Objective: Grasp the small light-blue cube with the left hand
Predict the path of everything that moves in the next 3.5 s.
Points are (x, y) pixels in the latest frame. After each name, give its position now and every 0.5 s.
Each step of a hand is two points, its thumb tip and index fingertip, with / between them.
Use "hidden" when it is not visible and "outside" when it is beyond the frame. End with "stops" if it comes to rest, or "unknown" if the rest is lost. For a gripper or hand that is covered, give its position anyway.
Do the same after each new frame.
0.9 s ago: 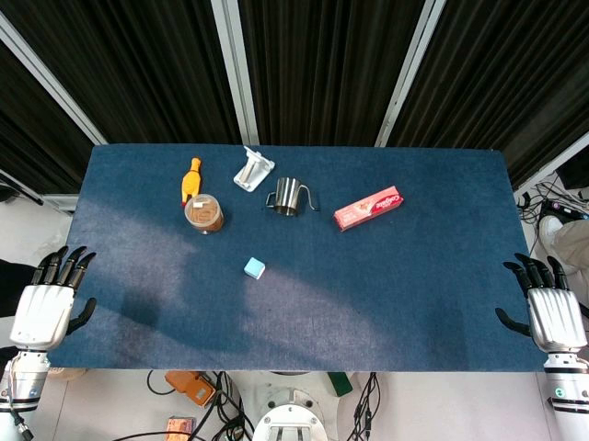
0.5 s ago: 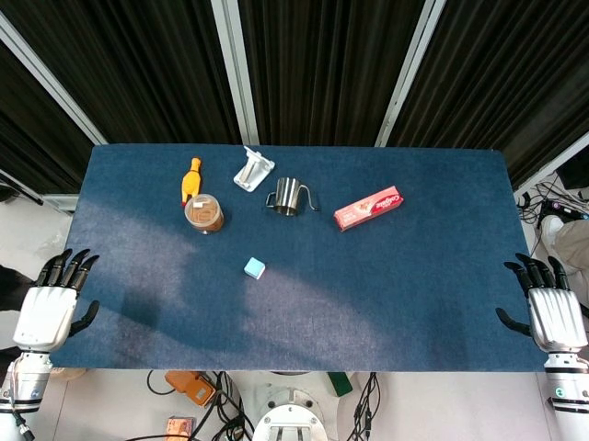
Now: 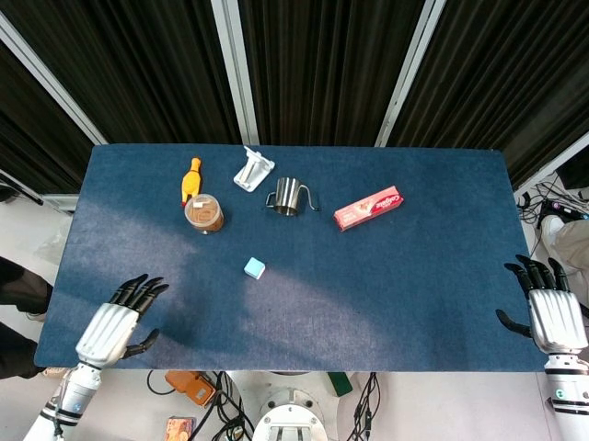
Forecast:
left robot hand: (157, 331)/(168, 286) (214, 325)/(231, 288) (230, 303)/(251, 270) (238, 291)/(260, 260) (246, 282)/(265, 257) (243, 278)/(259, 257) (252, 271)/(263, 253) (254, 269)/(266, 247)

